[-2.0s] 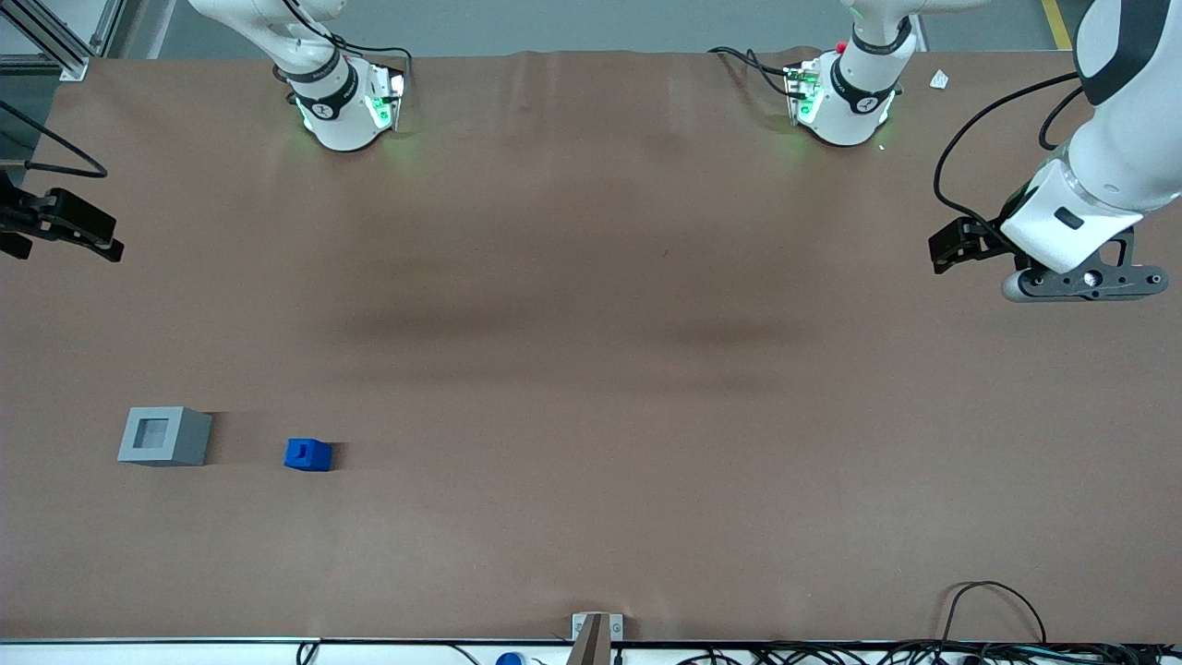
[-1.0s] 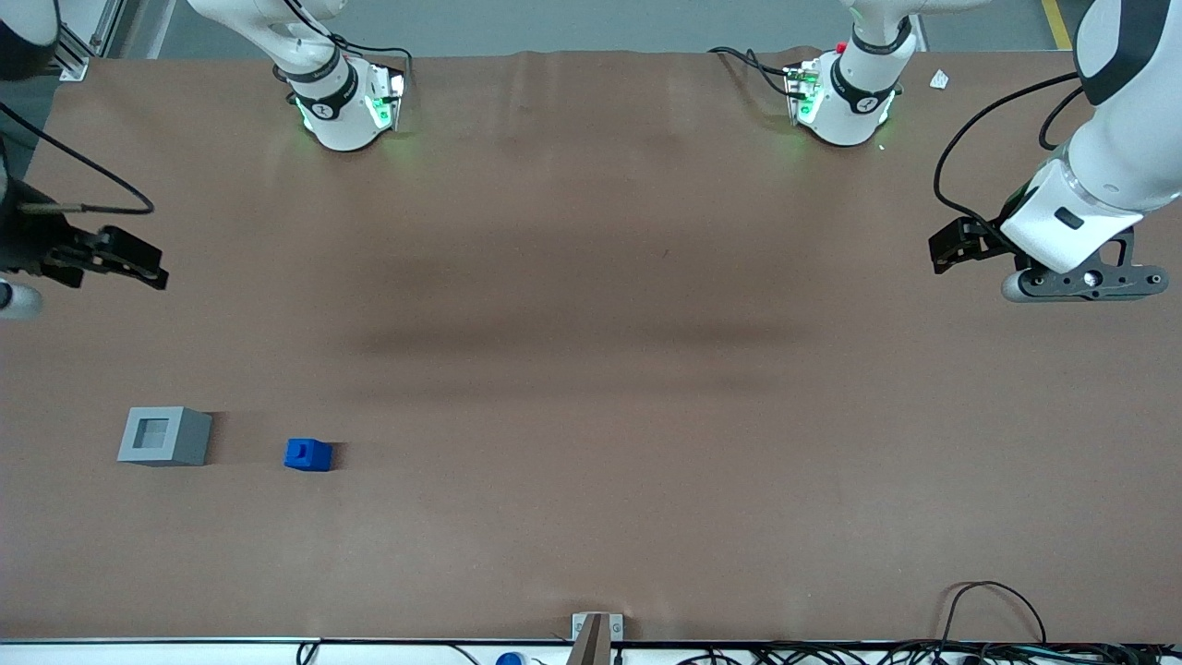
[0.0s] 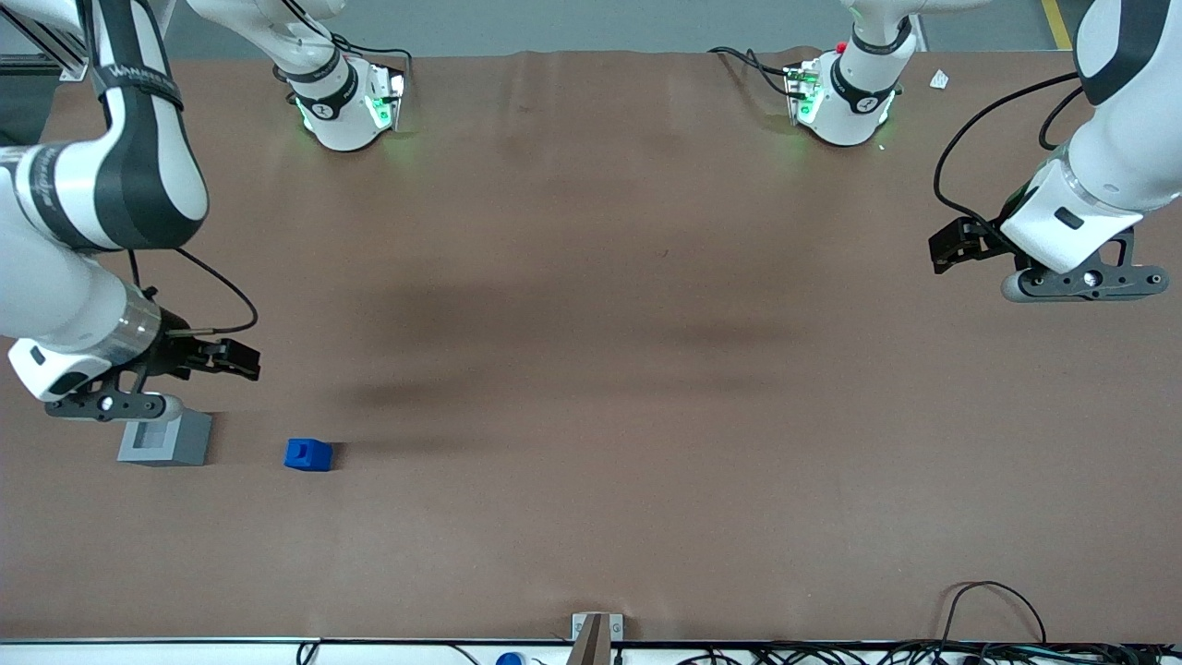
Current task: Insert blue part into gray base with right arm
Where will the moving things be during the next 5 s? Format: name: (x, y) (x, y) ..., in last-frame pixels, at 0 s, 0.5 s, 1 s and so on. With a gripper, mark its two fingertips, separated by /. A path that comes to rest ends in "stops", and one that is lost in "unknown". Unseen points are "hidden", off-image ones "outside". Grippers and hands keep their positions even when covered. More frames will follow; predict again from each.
blue block part: (308, 454) (308, 454) (308, 454) (308, 454) (308, 455) (304, 455) (261, 445) (176, 438) (113, 419) (118, 422) (128, 421)
gripper: (192, 373)/(255, 373) (225, 409)/(281, 411) (247, 432)/(299, 435) (267, 442)/(317, 445) (287, 451)/(323, 454) (291, 454)/(317, 456) (242, 442)/(270, 445) (149, 438)/(179, 438) (91, 418)/(121, 416) (95, 421)/(124, 420) (108, 418)/(137, 417)

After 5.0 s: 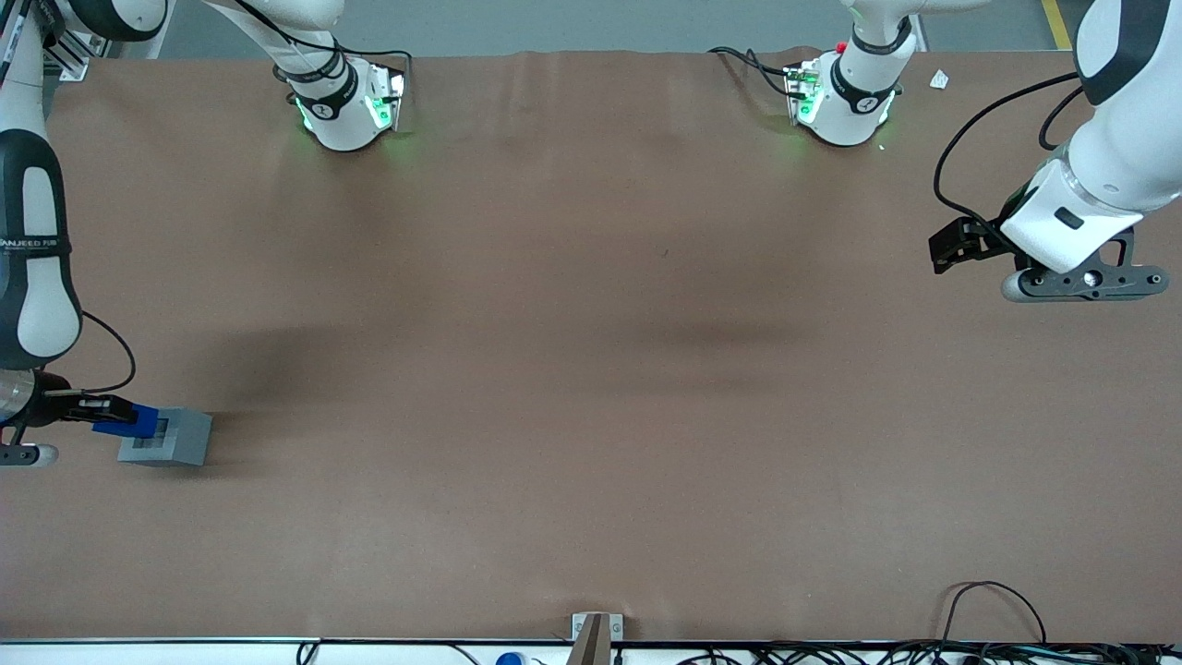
gripper: (108, 418)/(136, 418) (115, 418)/(143, 418) (116, 422)/(144, 423) (113, 425)/(141, 425) (112, 427)/(141, 427) (117, 428)/(145, 429) (119, 429)/(147, 429) (122, 431)/(150, 431) (112, 424)/(162, 426) (71, 392)/(126, 394) (39, 311)/(104, 315)

